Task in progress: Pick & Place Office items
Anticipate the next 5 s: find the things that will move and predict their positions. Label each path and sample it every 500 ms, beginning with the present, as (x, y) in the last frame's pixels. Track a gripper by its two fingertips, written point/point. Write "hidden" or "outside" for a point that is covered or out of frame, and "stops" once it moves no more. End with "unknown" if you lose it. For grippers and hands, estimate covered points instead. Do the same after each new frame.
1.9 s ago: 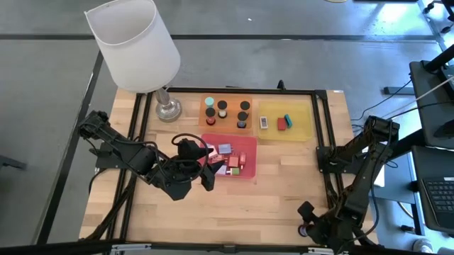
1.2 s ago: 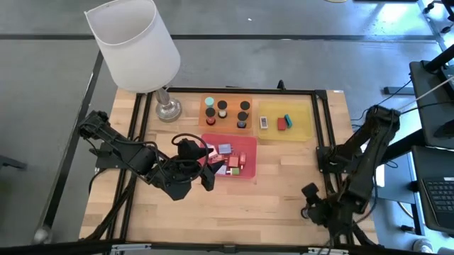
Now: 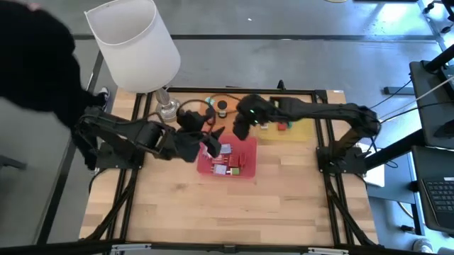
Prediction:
robot's left gripper: (212, 116)/(224, 127) (197, 100)/(209, 112) (193, 96)/(206, 108) (192, 95)/(204, 107) (183, 97)/(195, 109) (178, 101)/(190, 112) (176, 99)/(189, 110) (176, 99)/(189, 110) (176, 99)/(189, 110) (178, 102)/(191, 113) (183, 104)/(195, 115)
robot's right gripper: (235, 124)/(241, 116) (221, 113)/(228, 106) (221, 107)/(226, 102) (222, 108)/(228, 102) (233, 116)/(236, 109) (261, 126)/(266, 120) (274, 132)/(276, 126) (274, 136)/(276, 131) stops

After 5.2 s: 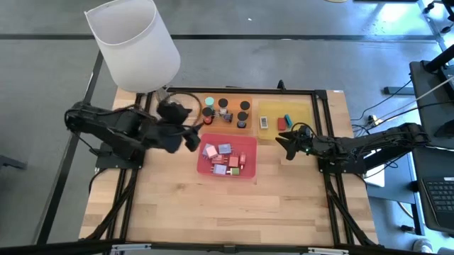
robot's left gripper: (191, 110)/(203, 122) (186, 97)/(199, 106) (153, 88)/(168, 91) (182, 106)/(188, 111) (183, 116)/(186, 124) (180, 113)/(185, 122) (180, 114)/(185, 123) (171, 110)/(174, 119) stops
robot's right gripper: (276, 138)/(279, 134) (276, 138)/(279, 134) (276, 138)/(279, 134) (276, 138)/(279, 134) (276, 138)/(279, 134) (276, 138)/(279, 134) (276, 138)/(279, 134) (276, 138)/(279, 134) (276, 137)/(279, 133) (284, 130)/(285, 126) (289, 127)/(289, 124)

